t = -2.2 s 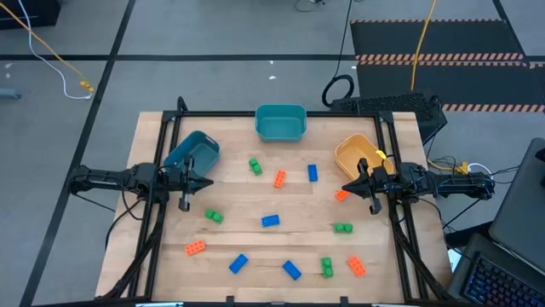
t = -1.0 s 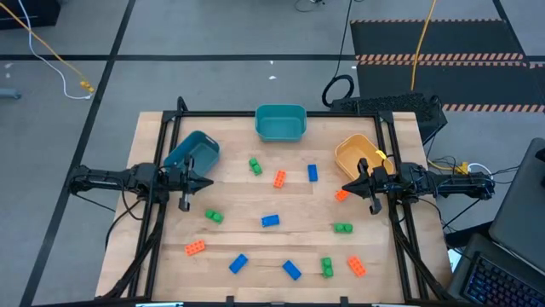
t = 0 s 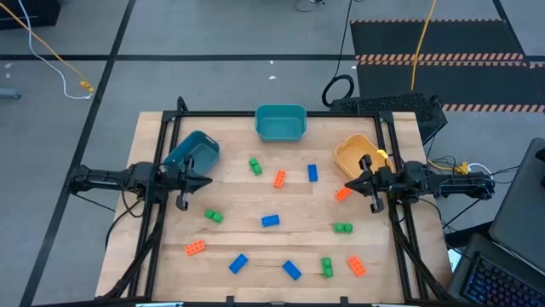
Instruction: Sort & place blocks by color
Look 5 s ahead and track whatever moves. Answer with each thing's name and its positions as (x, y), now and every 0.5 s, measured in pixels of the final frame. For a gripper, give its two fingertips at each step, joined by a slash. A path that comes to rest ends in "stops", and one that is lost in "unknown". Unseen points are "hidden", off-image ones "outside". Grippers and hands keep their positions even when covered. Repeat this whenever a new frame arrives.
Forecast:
robot's left gripper: (212, 181)/(212, 181) (210, 172)/(210, 173) (212, 153)/(215, 166) (234, 146)/(241, 159) (253, 157)/(257, 171) (254, 158)/(254, 173) (255, 157)/(252, 170) (258, 155)/(253, 169) (259, 157)/(251, 173) (257, 162)/(250, 174) (257, 166)/(253, 174)
robot's right gripper: (344, 187)/(344, 187) (347, 181)/(347, 181) (350, 159)/(353, 151) (329, 158)/(335, 146) (318, 162)/(327, 147) (320, 163)/(327, 147) (319, 158)/(327, 141) (319, 150)/(327, 133) stops

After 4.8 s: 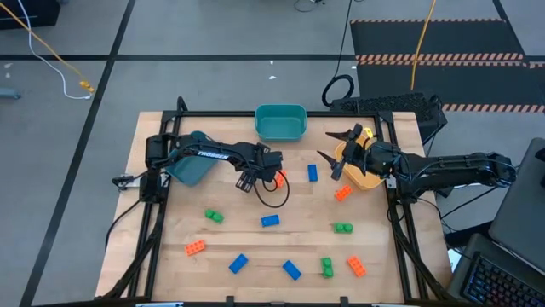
robot's left gripper: (258, 165)/(253, 175) (253, 166)/(250, 171) (251, 165)/(248, 170) (267, 152)/(265, 158) (289, 139)/(288, 145) (286, 112)/(288, 118) (280, 104)/(286, 115) (283, 136)/(286, 149) (288, 151)/(290, 166) (283, 146)/(286, 161) (282, 149)/(285, 164)
robot's right gripper: (318, 149)/(326, 133) (318, 150)/(326, 134) (318, 151)/(326, 134) (318, 151)/(326, 135) (322, 149)/(331, 133) (324, 147)/(333, 132) (324, 149)/(333, 134) (325, 151)/(334, 136) (325, 161)/(332, 146) (320, 159)/(328, 144) (316, 172)/(321, 157)

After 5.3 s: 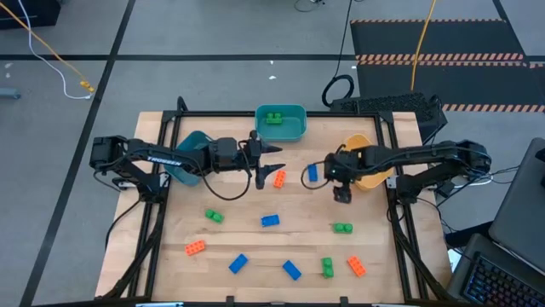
orange block: hidden (343, 194) (343, 194) hidden hidden hidden hidden hidden hidden (349, 164) (349, 164)
robot's left gripper: (282, 150)/(285, 165) (282, 150)/(285, 164) (282, 150)/(285, 164) (282, 150)/(285, 164) (283, 147)/(286, 162) (282, 146)/(286, 160) (282, 148)/(285, 162) (283, 151)/(285, 166) (283, 153)/(286, 168) (277, 159)/(279, 174) (270, 171)/(270, 187)
robot's right gripper: (333, 189)/(335, 174) (340, 203)/(337, 188) (343, 200)/(340, 185) (343, 199)/(340, 186) (340, 200)/(339, 194) (330, 186)/(330, 179) (351, 162)/(355, 156) (356, 160)/(362, 154) (352, 163)/(363, 153) (327, 168)/(337, 159) (306, 172)/(312, 160)

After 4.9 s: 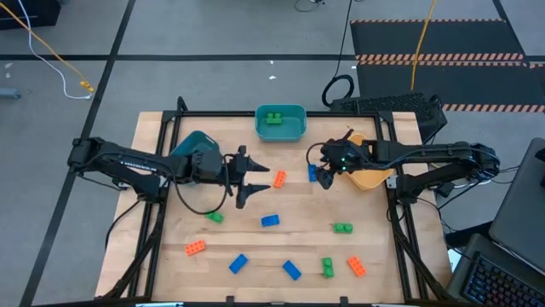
blue block: (270, 221) (270, 221) (270, 221) (270, 221) (270, 221) (270, 221) (270, 219) (271, 217) (269, 205) (239, 169) hidden
robot's left gripper: (270, 170)/(270, 186) (267, 167)/(269, 182) (263, 164)/(268, 178) (268, 186)/(271, 200) (269, 211)/(270, 226) (273, 214)/(274, 228) (270, 215)/(271, 229) (268, 209)/(270, 221) (267, 203)/(269, 209) (241, 166)/(246, 172) (200, 146)/(206, 150)
robot's right gripper: (312, 171)/(319, 160) (300, 164)/(307, 152) (283, 162)/(287, 147) (286, 149)/(291, 133) (297, 151)/(303, 135) (300, 143)/(307, 126) (302, 139)/(310, 122) (303, 140)/(311, 123) (304, 139)/(311, 122) (309, 140)/(316, 123) (309, 139)/(316, 122)

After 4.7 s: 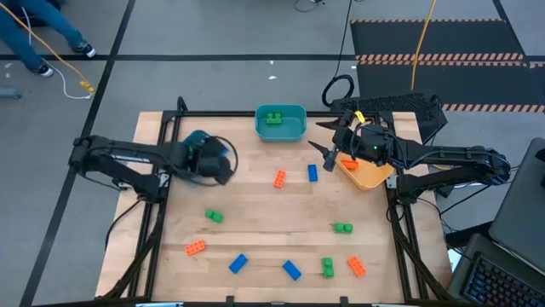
blue block: (221, 153) hidden hidden (192, 164) hidden (192, 164) stops
robot's left gripper: (216, 152)/(222, 157) (192, 146)/(199, 150) (184, 149)/(195, 154) (193, 151)/(206, 159) (232, 169)/(234, 184) (223, 202)/(219, 217) (211, 206)/(207, 220) (212, 210)/(208, 223) (213, 210)/(210, 223) (226, 202)/(225, 209) (255, 152)/(257, 159)

